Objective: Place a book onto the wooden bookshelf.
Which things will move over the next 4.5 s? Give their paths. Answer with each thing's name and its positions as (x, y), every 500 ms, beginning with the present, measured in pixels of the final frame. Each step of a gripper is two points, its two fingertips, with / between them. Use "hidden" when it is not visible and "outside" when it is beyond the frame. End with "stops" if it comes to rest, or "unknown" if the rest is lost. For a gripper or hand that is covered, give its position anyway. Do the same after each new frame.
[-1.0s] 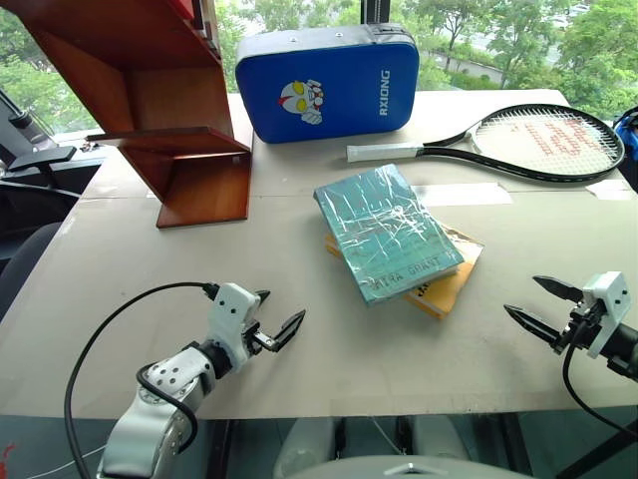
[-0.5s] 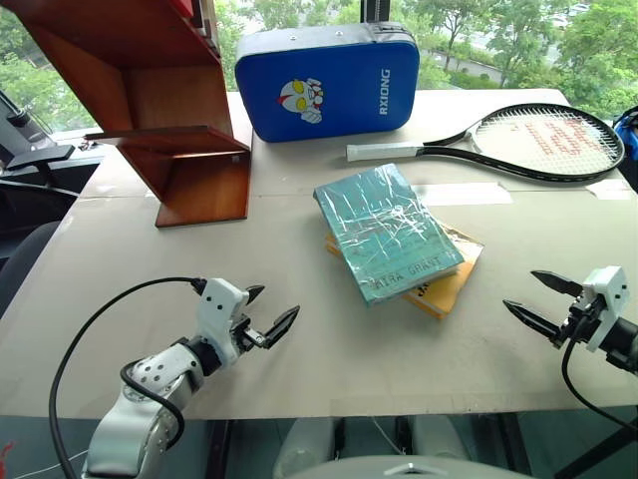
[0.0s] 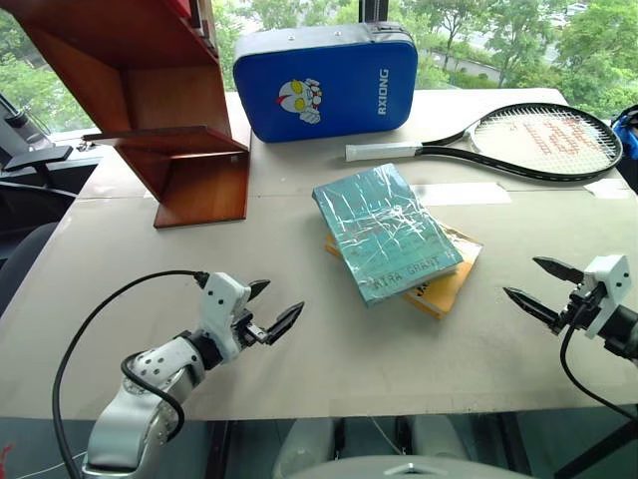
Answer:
teal plastic-wrapped book: (385, 231) (385, 231) (386, 230) (391, 166) (396, 63) (287, 54) (194, 90) (158, 108) (154, 108) (159, 108)
left gripper: (270, 280)/(304, 301) (337, 275)/(359, 277) (360, 270)/(372, 262) (357, 210)/(362, 204) (331, 117)/(335, 111) (218, 72)/(217, 63) (131, 96)/(125, 86) (96, 115)/(88, 105) (69, 128)/(35, 97) (151, 196)/(198, 233)
right gripper: (502, 287)/(532, 258) (516, 303)/(540, 263) (513, 316)/(535, 271) (513, 285)/(536, 240) (508, 240)/(530, 196) (509, 172)/(529, 133) (502, 153)/(520, 116) (496, 159)/(513, 123) (489, 162)/(506, 126) (484, 226)/(505, 194)

